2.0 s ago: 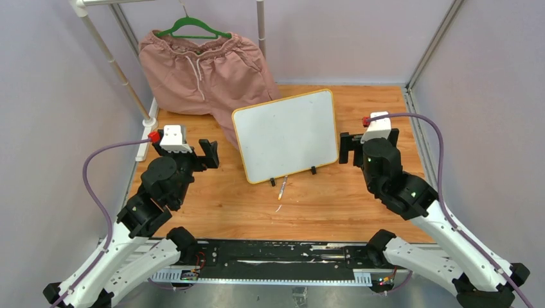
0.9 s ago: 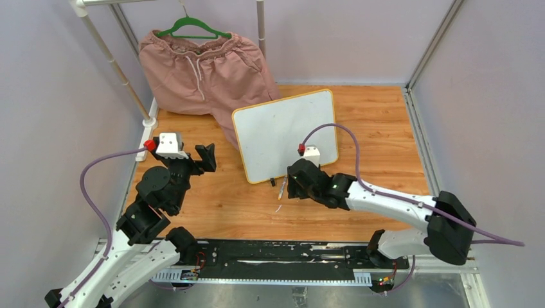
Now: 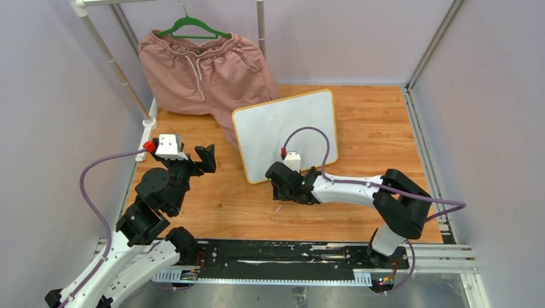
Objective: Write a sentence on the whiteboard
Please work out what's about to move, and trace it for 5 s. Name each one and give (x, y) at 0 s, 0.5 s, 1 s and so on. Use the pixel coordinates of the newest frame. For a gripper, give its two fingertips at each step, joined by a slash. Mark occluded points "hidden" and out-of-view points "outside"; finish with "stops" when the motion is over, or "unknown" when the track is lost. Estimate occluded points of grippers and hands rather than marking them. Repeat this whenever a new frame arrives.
white marker: hidden hidden hidden hidden (302, 208) (302, 208) (303, 207) (305, 207) (311, 204) (312, 190) (296, 182)
yellow marker cap: hidden hidden hidden hidden hidden hidden hidden hidden (303, 185) (306, 169) (289, 160)
robot's left gripper: (183, 143)/(213, 143) (183, 143)/(213, 143) (184, 143)/(213, 144) (186, 143)/(215, 144) (186, 143)/(215, 145) (186, 143)/(215, 145) (187, 143)/(216, 145) (187, 143)/(217, 145) (190, 143)/(219, 146) (219, 144)/(243, 154) (259, 150)/(272, 161)
robot's right gripper: (276, 193)/(287, 192) (281, 194)/(287, 194) (294, 205)/(296, 205) (302, 217)/(311, 215) (301, 206)/(310, 203) (299, 207)/(308, 203) (300, 206)/(306, 204) (304, 205)/(304, 204) (310, 202)/(310, 202) (312, 187)/(312, 187) (291, 178)/(291, 178)

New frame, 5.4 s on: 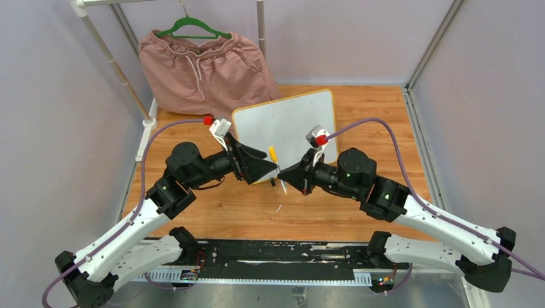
white marker: (280, 176) (275, 178) (273, 179) (271, 179) (269, 182) (273, 182) (289, 180) (321, 184) stops
yellow marker cap: (273, 154) (266, 155) (263, 156) (260, 157) (257, 159) (253, 157) (236, 144) hidden hidden hidden (241, 203)
robot's left gripper: (266, 155)/(276, 164) (269, 155)/(274, 160) (272, 158)/(272, 158) (267, 160)/(268, 161) (264, 160)/(264, 161) (261, 156)/(262, 157) (245, 143)/(246, 144) (224, 180)/(226, 180) (233, 198)/(235, 197) (240, 201)/(242, 200) (241, 203)/(244, 202)
robot's right gripper: (279, 173)/(279, 173) (274, 176)/(274, 176) (271, 179)/(275, 174) (262, 179)/(269, 168) (261, 174)/(261, 174) (264, 175)/(264, 175) (284, 175)/(285, 175) (317, 179)/(317, 178) stops

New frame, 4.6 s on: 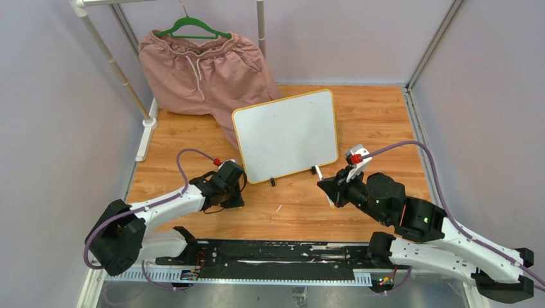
white marker: (324, 185) (325, 183) (327, 183) (327, 183) (324, 183) (305, 191) (282, 190) (274, 186) (270, 184) (269, 182) (267, 177)
robot's left gripper: (241, 203)/(242, 203) (241, 202)/(246, 201) (241, 202)/(248, 200) (233, 199)/(247, 196) (231, 179)/(249, 176) (252, 159)/(262, 169) (264, 159)/(266, 174) (266, 161)/(267, 177) (267, 165)/(267, 172) (267, 169)/(267, 170) (258, 160)/(258, 160)
robot's right gripper: (320, 180)/(320, 180) (320, 178)/(321, 178) (323, 177)/(323, 177) (323, 178)/(323, 177) (321, 177)/(321, 177) (299, 188)/(299, 188) (275, 186)/(275, 186) (267, 181)/(267, 180) (262, 180)/(263, 180) (262, 181)/(262, 180) (270, 190)/(276, 170)

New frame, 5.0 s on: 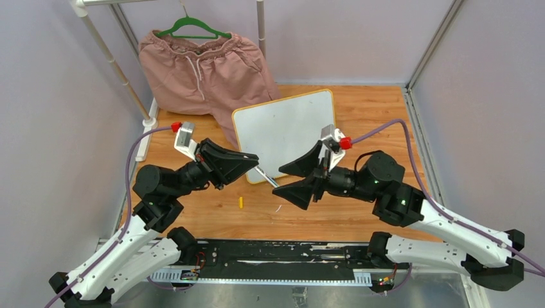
white marker: (267, 177) (255, 147) (247, 130) (244, 126) (244, 125) (243, 124) (243, 124) (243, 124) (243, 124) (244, 124) (262, 130)
robot's left gripper: (258, 158)/(258, 158) (237, 129)/(237, 129) (225, 112)/(224, 112) (222, 109)/(221, 109) (221, 109)/(220, 109) (220, 109)/(219, 110) (219, 110)/(219, 110) (219, 110)/(219, 110) (218, 110)/(218, 110) (220, 110)/(218, 110) (206, 121)/(209, 131)
robot's right gripper: (273, 189)/(278, 169) (288, 176)/(295, 159) (256, 158)/(267, 136) (246, 136)/(258, 114) (239, 125)/(247, 112) (234, 124)/(241, 112) (230, 123)/(237, 112) (228, 124)/(235, 111) (228, 123)/(236, 109) (230, 120)/(231, 118) (272, 125)/(274, 123)

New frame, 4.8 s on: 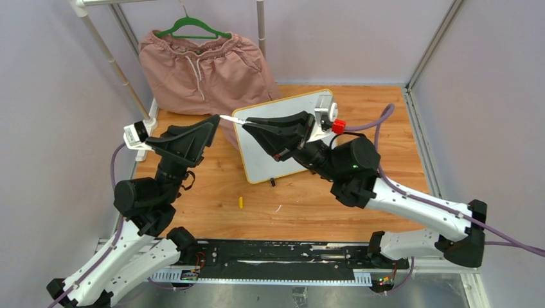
white marker: (245, 123) (294, 144) (305, 155) (300, 148) (296, 140) (289, 138) (279, 136) (273, 134) (270, 133) (267, 134) (266, 128)
robot's left gripper: (218, 115)/(210, 121) (225, 134)/(239, 147) (233, 141)/(253, 148) (227, 140)/(245, 141) (233, 140)/(249, 138) (234, 137)/(249, 135) (237, 140)/(249, 137) (240, 142)/(248, 140) (243, 145)/(246, 144) stops
robot's right gripper: (245, 122)/(246, 119) (299, 144)/(300, 143) (303, 152)/(305, 150) (294, 144)/(296, 143) (291, 136)/(293, 135) (286, 133)/(288, 132) (272, 131)/(274, 130) (268, 130)/(270, 129) (267, 129)/(269, 127) (263, 130)/(264, 129) (263, 124)/(264, 123)

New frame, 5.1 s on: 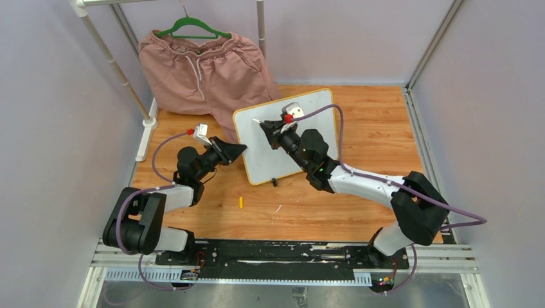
white marker: (266, 127) (262, 127) (263, 127) (263, 129) (261, 132) (258, 135) (260, 140) (265, 142) (267, 140) (265, 140) (261, 140)
robot's right gripper: (261, 123)/(263, 122) (258, 123)/(259, 122) (259, 125)/(260, 124) (259, 125)/(261, 124) (257, 128)/(259, 127) (253, 131)/(255, 130) (255, 136)/(257, 135) (262, 137)/(263, 136) (265, 135)/(266, 134) (259, 135)/(261, 133) (258, 135)/(260, 134)

